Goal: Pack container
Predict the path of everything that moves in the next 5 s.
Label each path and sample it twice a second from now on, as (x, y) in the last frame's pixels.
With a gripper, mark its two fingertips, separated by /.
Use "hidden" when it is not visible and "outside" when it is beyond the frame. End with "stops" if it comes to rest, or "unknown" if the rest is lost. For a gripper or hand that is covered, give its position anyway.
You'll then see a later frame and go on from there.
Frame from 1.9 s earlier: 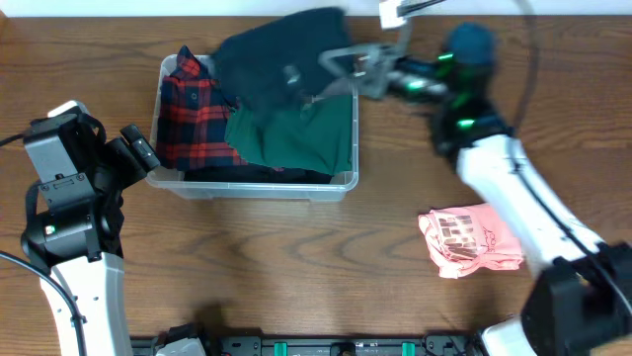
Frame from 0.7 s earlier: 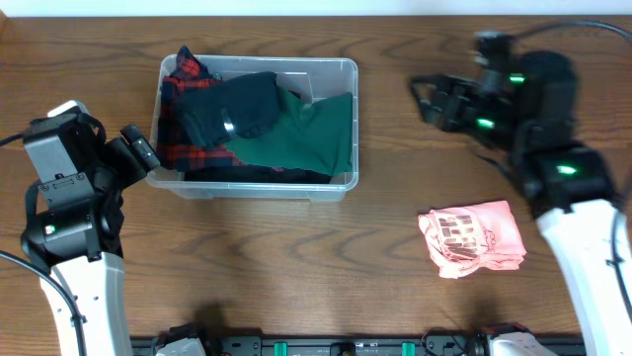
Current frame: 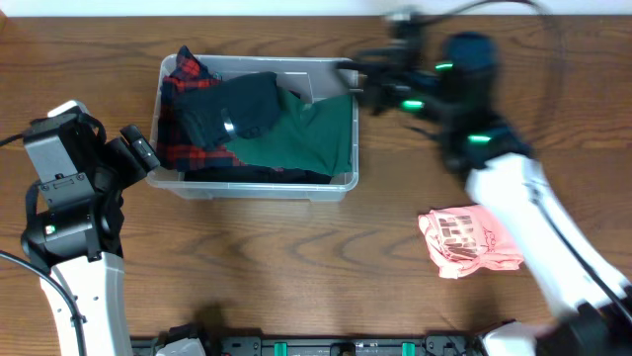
pink printed folded shirt: (472, 238) (472, 238) (472, 238) (472, 238) (472, 238) (472, 238) (472, 238) (472, 238) (467, 237) (467, 227) (479, 207)
robot's right gripper: (320, 66)/(337, 56) (254, 107)/(269, 101) (260, 99)/(277, 93) (234, 109)/(250, 103) (285, 105)/(312, 97) (509, 152)/(543, 169) (509, 215)/(552, 235) (500, 223)/(540, 239) (493, 239)/(511, 247) (505, 226)/(505, 226) (524, 196)/(524, 196)

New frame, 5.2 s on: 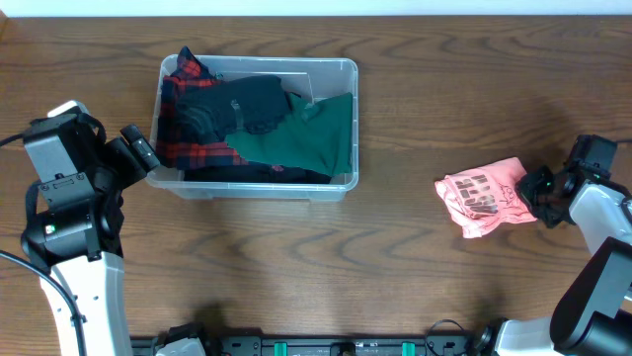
pink printed folded shirt: (486, 197) (480, 201) (476, 180) (476, 180) (476, 180) (473, 178) (459, 115) (383, 90) (321, 118) (309, 111) (316, 126)
robot's right gripper: (521, 192)/(526, 199) (497, 202)/(506, 215) (495, 156)/(501, 170) (482, 178)/(498, 198) (498, 182)/(513, 197) (491, 188)/(496, 195) (470, 131)/(470, 131) (385, 79)/(385, 78) (318, 116)/(318, 116) (311, 103)/(312, 103) (318, 120)/(347, 111)

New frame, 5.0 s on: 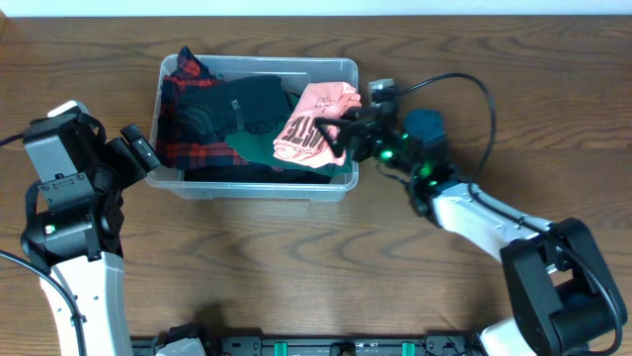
robot's right gripper: (318, 120)/(347, 111) (356, 105)/(376, 109) (446, 102)/(467, 123) (430, 108)/(464, 124) (317, 80)/(366, 65) (298, 128)/(326, 118) (258, 103)/(293, 87) (227, 128)/(260, 108) (251, 113)/(291, 90) (398, 51)/(460, 30) (456, 94)/(530, 82)

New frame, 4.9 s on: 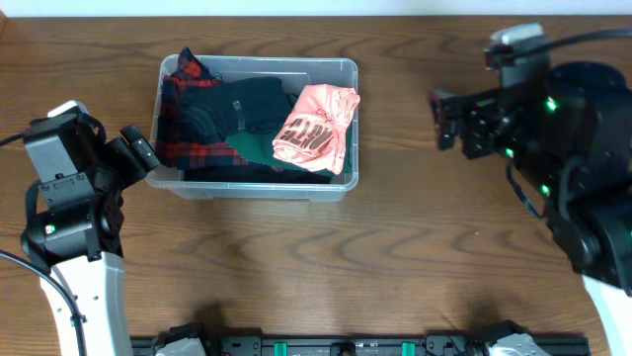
robot's left gripper: (84, 164)/(137, 137) (84, 164)/(137, 137) (84, 164)/(137, 137) (84, 164)/(137, 137) (84, 164)/(137, 137) (86, 165)/(139, 138) (113, 187)/(177, 172) (133, 201)/(195, 197) (139, 213)/(200, 208) (145, 221)/(204, 217) (152, 219)/(209, 215)
robot's right gripper: (437, 91)/(506, 75) (529, 123)/(609, 128) (476, 207)/(532, 213) (461, 218)/(511, 224) stops

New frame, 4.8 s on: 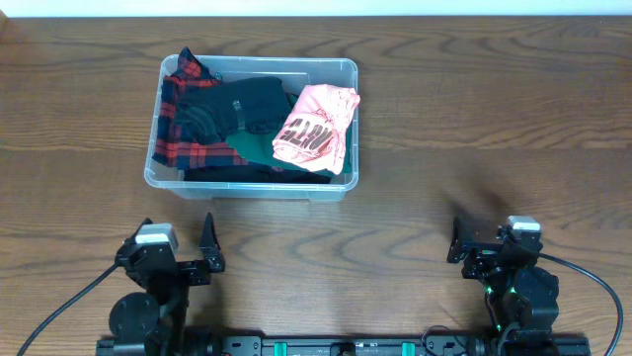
robot's left gripper: (151, 219)/(208, 215) (155, 218)/(210, 214) (160, 213)/(215, 211) (165, 212)/(218, 210) (170, 212)/(221, 209) stops

